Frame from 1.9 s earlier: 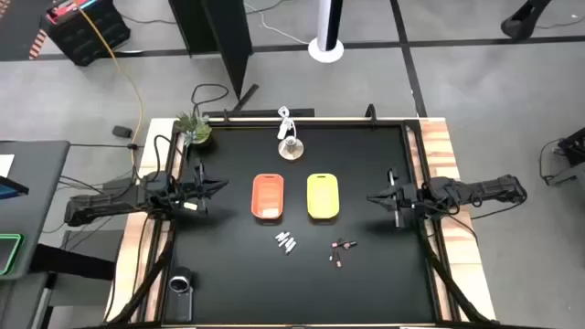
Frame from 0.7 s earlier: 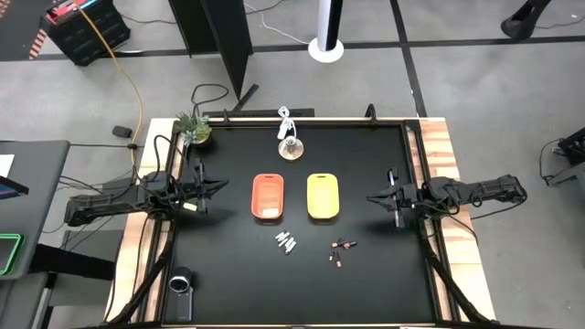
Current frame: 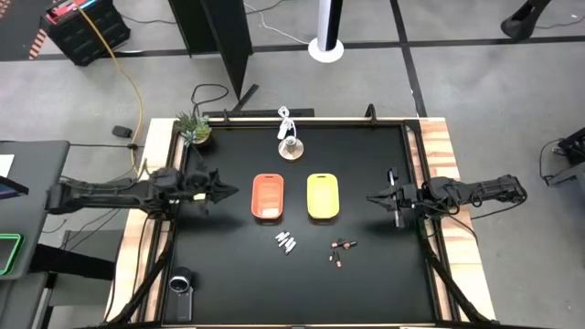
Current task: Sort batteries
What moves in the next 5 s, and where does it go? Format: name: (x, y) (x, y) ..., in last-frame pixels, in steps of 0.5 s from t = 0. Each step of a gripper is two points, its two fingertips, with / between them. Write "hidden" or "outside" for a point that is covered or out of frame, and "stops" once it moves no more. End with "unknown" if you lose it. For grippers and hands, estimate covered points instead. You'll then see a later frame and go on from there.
left gripper: (239, 190)/(239, 188) (262, 214)/(262, 212) (286, 236)/(285, 229) (296, 247)/(288, 236) (294, 247)/(283, 238) (292, 247)/(281, 239) (292, 248)/(281, 241) (292, 248)/(283, 241) stops

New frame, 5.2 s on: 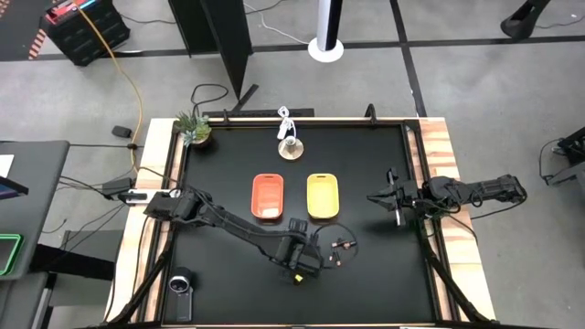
left gripper: (294, 249)/(287, 244) (294, 249)/(288, 245) (293, 249)/(288, 245) (294, 248)/(289, 244) (296, 244)/(291, 241) (299, 239)/(295, 235) (290, 220)/(286, 216) (281, 211)/(278, 206) (273, 206)/(271, 201) (266, 200)/(264, 195) (270, 203)/(268, 193)

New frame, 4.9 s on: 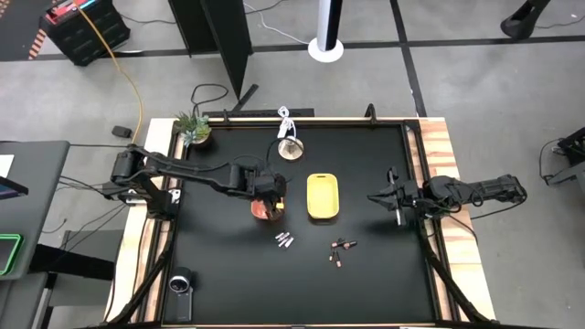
black and copper battery: (350, 245) (350, 245) (350, 245) (350, 245) (350, 245) (350, 245) (350, 245) (349, 246) (349, 243) (344, 228) (327, 197)
left gripper: (269, 202)/(266, 192) (277, 206)/(275, 196) (278, 214)/(276, 204) stops
right gripper: (367, 196)/(367, 199) (367, 197)/(367, 200) (370, 204)/(374, 217) (362, 216)/(366, 229) (354, 229)/(358, 241) (346, 239)/(351, 251) (346, 241)/(349, 250) (347, 243)/(349, 249) (348, 240)/(349, 246) (342, 225)/(344, 231) (324, 194)/(325, 199)

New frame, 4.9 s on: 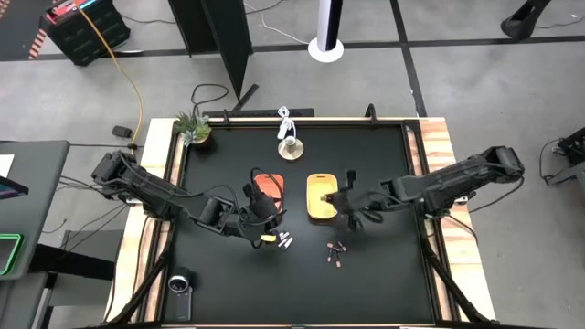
black and copper battery: (327, 197) hidden hidden (318, 186) stops
right gripper: (325, 195)/(326, 200) (318, 190)/(319, 196) (329, 206)/(330, 214) (339, 222)/(342, 233) (337, 234)/(342, 244) (337, 241)/(342, 251) (337, 241)/(343, 250) (338, 241)/(343, 249) (339, 242)/(343, 249) (340, 243)/(343, 248) (340, 238)/(343, 242)

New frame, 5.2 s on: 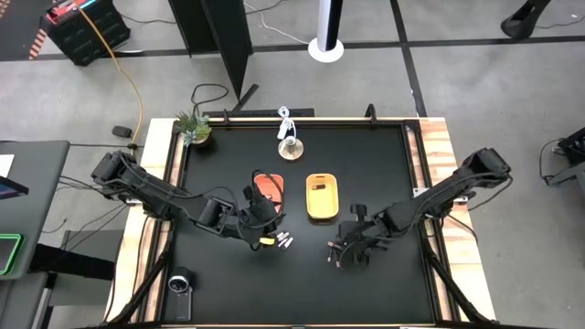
black and copper battery: hidden (325, 198) hidden hidden (317, 187) stops
left gripper: (278, 220)/(276, 210) (278, 220)/(276, 210) (278, 220)/(276, 210) (277, 222)/(276, 212) (278, 230)/(277, 220) (280, 237)/(280, 227) stops
right gripper: (340, 235)/(343, 239) (325, 196)/(327, 201) (320, 191)/(322, 196) (319, 192)/(322, 202) (329, 213)/(332, 223) (337, 238)/(340, 247) (333, 241)/(337, 250) stops

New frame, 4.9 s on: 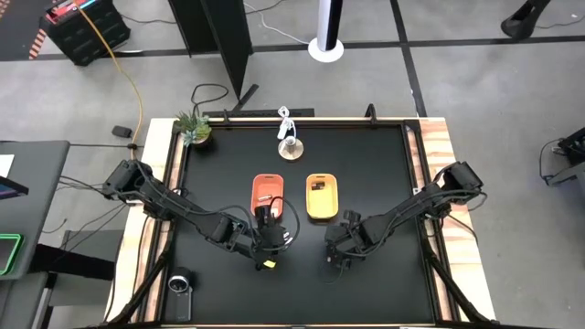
right gripper: (334, 243)/(335, 249) (333, 243)/(335, 249) (332, 235)/(334, 240) (321, 205)/(323, 211) (318, 192)/(319, 200) (320, 198)/(321, 207) (322, 210)/(323, 219) (324, 221)/(325, 230) stops

